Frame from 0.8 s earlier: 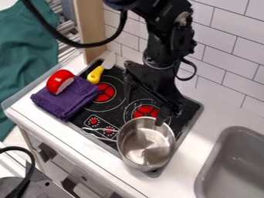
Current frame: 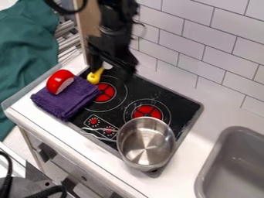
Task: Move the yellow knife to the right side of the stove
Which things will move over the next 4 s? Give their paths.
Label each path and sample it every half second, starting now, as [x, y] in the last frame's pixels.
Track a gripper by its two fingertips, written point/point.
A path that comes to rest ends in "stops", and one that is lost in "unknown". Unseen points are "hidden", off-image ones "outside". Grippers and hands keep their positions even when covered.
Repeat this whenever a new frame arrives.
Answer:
yellow-handled knife: [101, 69] [101, 69] [101, 69] [101, 65] [100, 61] [145, 65] [175, 87] [187, 99] [201, 121]
black robot gripper: [94, 70]/[125, 81] [92, 65]/[116, 74] [86, 69]/[108, 76] [89, 71]/[106, 75] [91, 73]/[104, 75] [135, 73]/[149, 80] [163, 94]/[178, 103] [172, 104]/[188, 113] [161, 101]/[196, 116]

